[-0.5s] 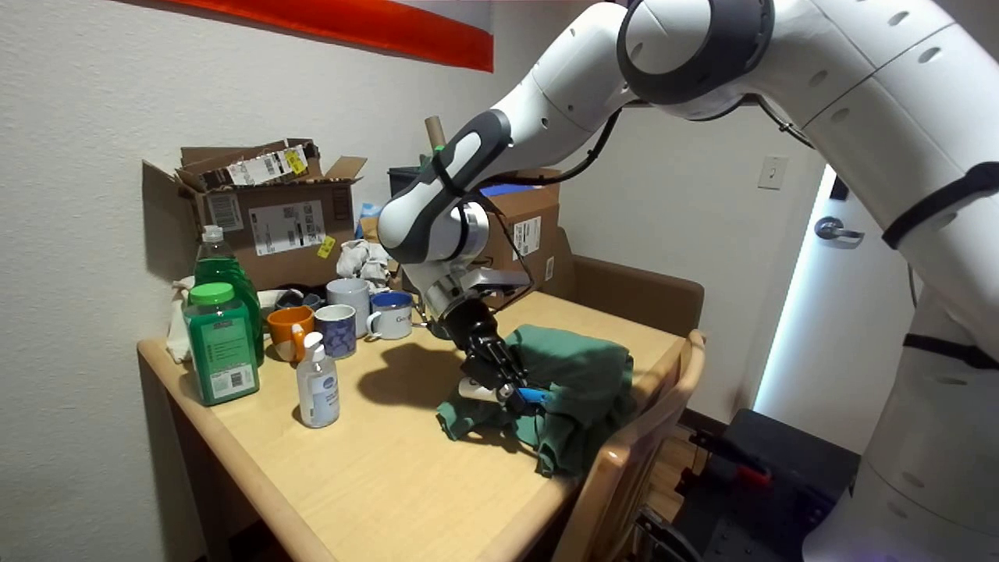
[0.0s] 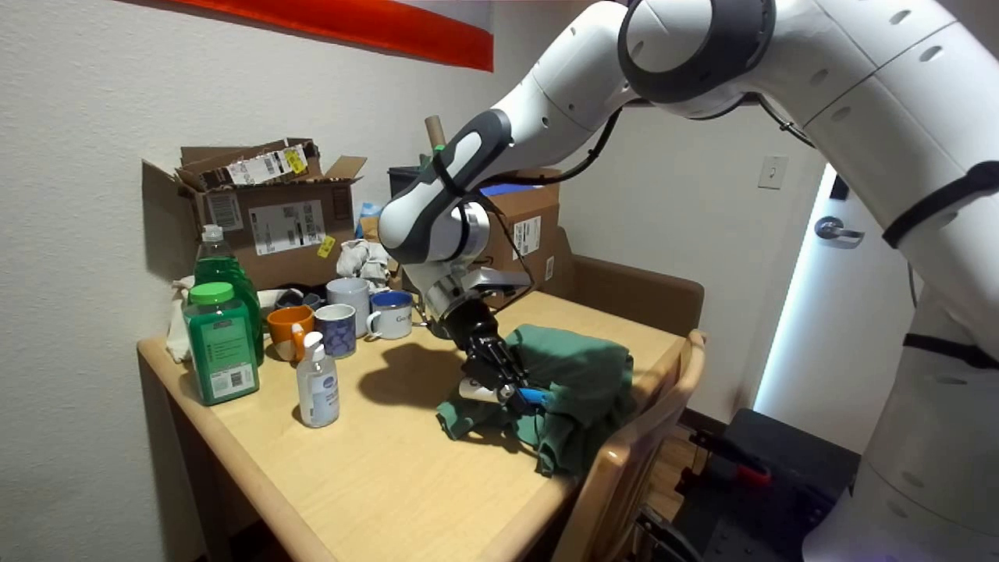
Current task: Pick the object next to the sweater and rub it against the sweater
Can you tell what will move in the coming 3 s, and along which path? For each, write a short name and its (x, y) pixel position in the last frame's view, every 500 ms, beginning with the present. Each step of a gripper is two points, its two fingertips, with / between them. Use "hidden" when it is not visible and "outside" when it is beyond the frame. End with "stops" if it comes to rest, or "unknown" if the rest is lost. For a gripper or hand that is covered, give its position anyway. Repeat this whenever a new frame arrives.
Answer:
white lint roller with blue handle: (501, 393) (478, 411) (454, 428) (447, 437) stops
gripper: (527, 408)/(523, 410) (518, 421)/(514, 423) (482, 445)/(478, 447) (475, 456)/(470, 459) (476, 450)/(453, 465) (466, 439)/(427, 465) (468, 436)/(427, 466)

